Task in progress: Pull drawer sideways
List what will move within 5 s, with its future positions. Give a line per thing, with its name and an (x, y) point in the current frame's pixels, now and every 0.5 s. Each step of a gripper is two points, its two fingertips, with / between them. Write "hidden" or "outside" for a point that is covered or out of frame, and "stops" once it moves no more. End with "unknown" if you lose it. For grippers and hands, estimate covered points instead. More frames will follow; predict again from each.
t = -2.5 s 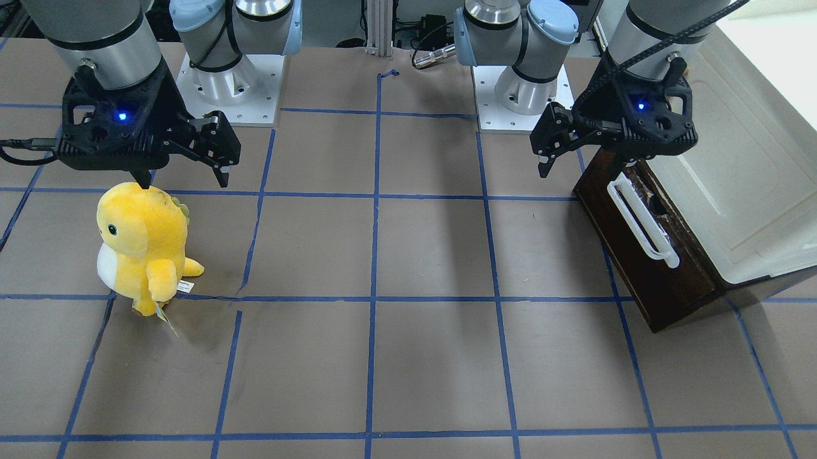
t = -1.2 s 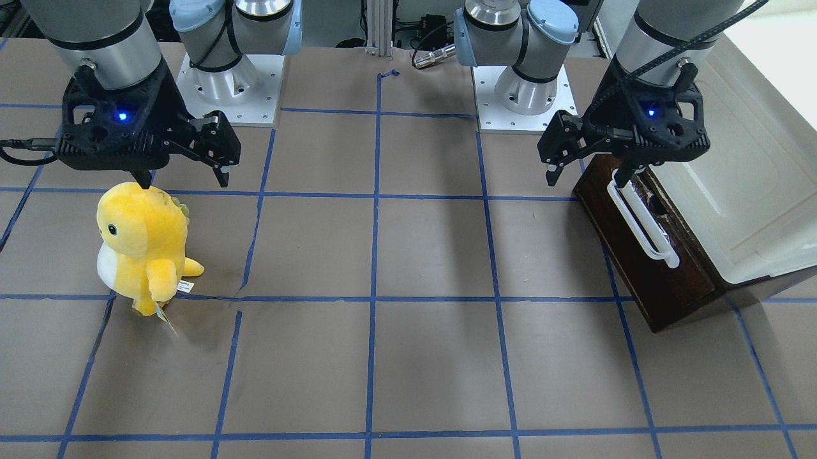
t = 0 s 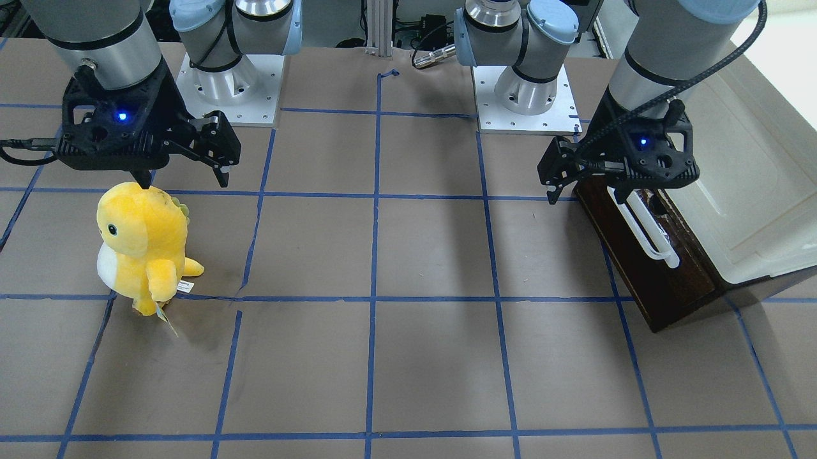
robot's left gripper: (614, 205)/(554, 209) (621, 223)/(564, 235) (631, 231)/(577, 251) (633, 236)/(585, 262) (642, 230)/(599, 259) (645, 228)/(611, 253) (649, 226)/(616, 251) (644, 230)/(620, 248) (645, 227)/(621, 244) stops

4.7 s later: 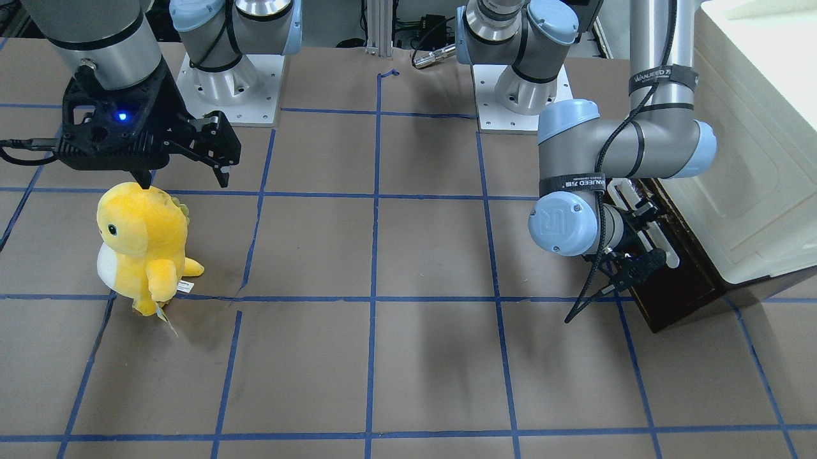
robot's left gripper: (644, 224)/(622, 240) (642, 224)/(623, 238) (643, 222)/(625, 236) (642, 223)/(627, 234) (639, 225)/(631, 230) (640, 225)/(633, 231) (640, 228)/(633, 233) (637, 228)/(630, 234) (634, 228)/(627, 234) (631, 229)/(623, 235) (622, 233)/(615, 238)

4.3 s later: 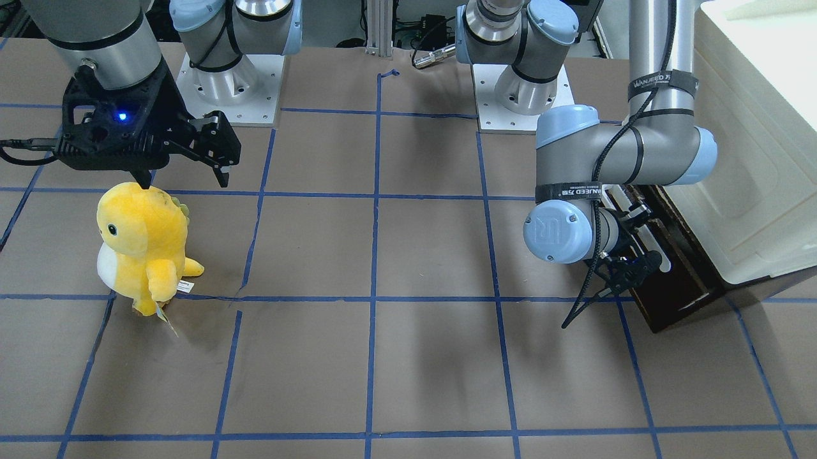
dark wooden drawer with white handle: (664, 237) (661, 238) (659, 238) (656, 238) (655, 238) (653, 238) (650, 239) (646, 240) stops
robot's left gripper: (632, 228)/(625, 234) (626, 231)/(619, 237) (619, 233)/(612, 239) (618, 232)/(611, 238) (619, 229)/(612, 235) (616, 229)/(609, 235) (608, 230)/(601, 236) (602, 230)/(595, 236) (599, 229)/(592, 235) stops

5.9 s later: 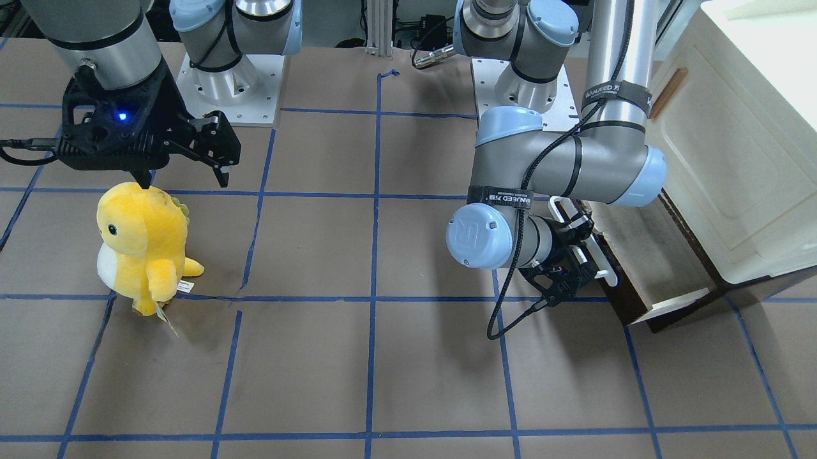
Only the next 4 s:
robot's left gripper: (582, 242)/(575, 247) (577, 244)/(570, 249) (582, 233)/(548, 259) (580, 222)/(525, 247) (589, 210)/(525, 226) (616, 209)/(550, 209) (643, 201)/(577, 198) stops

